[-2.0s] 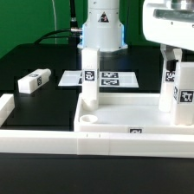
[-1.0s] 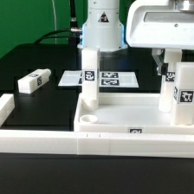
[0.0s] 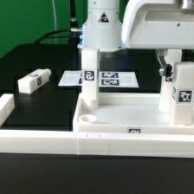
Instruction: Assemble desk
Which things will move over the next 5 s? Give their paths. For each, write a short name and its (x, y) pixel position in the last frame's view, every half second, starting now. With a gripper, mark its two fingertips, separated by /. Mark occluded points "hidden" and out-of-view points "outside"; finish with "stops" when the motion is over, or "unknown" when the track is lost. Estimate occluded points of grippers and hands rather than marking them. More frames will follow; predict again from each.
white desk tabletop: (134, 115) (130, 113) (130, 113) (133, 115) stops
white desk leg: (183, 94) (179, 95) (178, 95) (182, 95) (184, 95) stops
gripper: (170, 75)/outside (173, 75)/(191, 76) (173, 74)/(191, 77) (178, 74)/(192, 78) (184, 74)/(192, 79) (189, 74)/(192, 79) (186, 71)/(192, 82) (179, 72)/outside (173, 72)/outside (167, 74)/outside (164, 76)/outside

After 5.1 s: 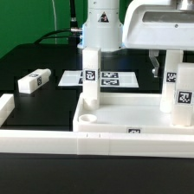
white desk tabletop: (135, 115) (132, 114) (131, 113) (123, 107) (122, 111) stops
white desk leg: (91, 74) (91, 73) (93, 71) (99, 63) (92, 69) stops
white desk leg: (184, 95) (181, 95) (179, 95) (159, 95) (166, 94) stops
gripper: (163, 76)/outside (174, 77)/(192, 78) (171, 76)/(190, 78) (154, 75)/(170, 79) (147, 61)/(183, 68) (94, 41)/(129, 44) (88, 43)/(122, 46) (45, 52)/(76, 56) (24, 55)/(52, 58) (7, 60)/(32, 65) outside/(19, 68)

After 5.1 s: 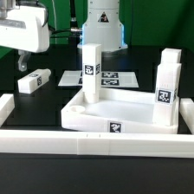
gripper: outside/(20, 70) (4, 67)/(27, 70) (9, 70)/(31, 72) (11, 71)/(31, 75) (11, 73)/(31, 77) (15, 73)/(36, 77) (14, 75)/(35, 78) (13, 77)/(36, 79) (15, 75)/(36, 77) (15, 78)/(36, 80) (17, 77)/(38, 80)

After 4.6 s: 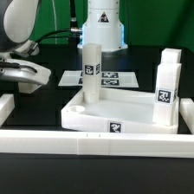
white desk leg: (34, 81) (34, 81) (34, 81) (33, 80) (33, 71) (34, 61) (33, 64) (36, 63) (41, 62) (42, 63) (44, 64)
gripper: (15, 78)/(37, 81) (17, 78)/(38, 81) (18, 81)/(35, 83) (21, 81)/(31, 83) (21, 81)/(30, 82) (22, 61)/(31, 62) (15, 68)/(25, 69) (27, 53)/(38, 55) (24, 58)/(35, 60) (30, 52)/(43, 54) (39, 48)/(53, 49)

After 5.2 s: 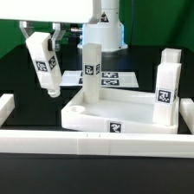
white desk leg: (166, 94) (166, 94) (166, 94) (166, 94) (166, 94) (166, 94) (166, 94) (166, 94) (165, 95) (163, 95) (161, 94)
white desk leg: (45, 64) (55, 64) (69, 66) (68, 67) (69, 70) (72, 74) (78, 75) (78, 75) (76, 76) (75, 77) (74, 81)
gripper: (36, 49)/(50, 50) (47, 46)/(62, 48) (61, 48)/(77, 50) (60, 49)/(76, 50) (62, 51)/(77, 53) (66, 55)/(81, 57) (72, 56)/(88, 58) (71, 56)/(87, 58) (69, 57)/(84, 59) (68, 61)/(84, 63) (68, 64)/(83, 66)

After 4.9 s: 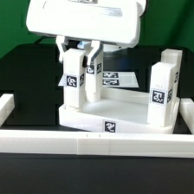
gripper: (68, 63)/(83, 66) (67, 64)/(83, 66) (55, 52)/(90, 57) (54, 44)/(90, 48) (58, 50)/(92, 53) (51, 53)/(84, 55) (51, 55)/(85, 59) (59, 60)/(86, 63) (64, 60)/(79, 62) (66, 60)/(78, 63) (69, 59)/(74, 64)

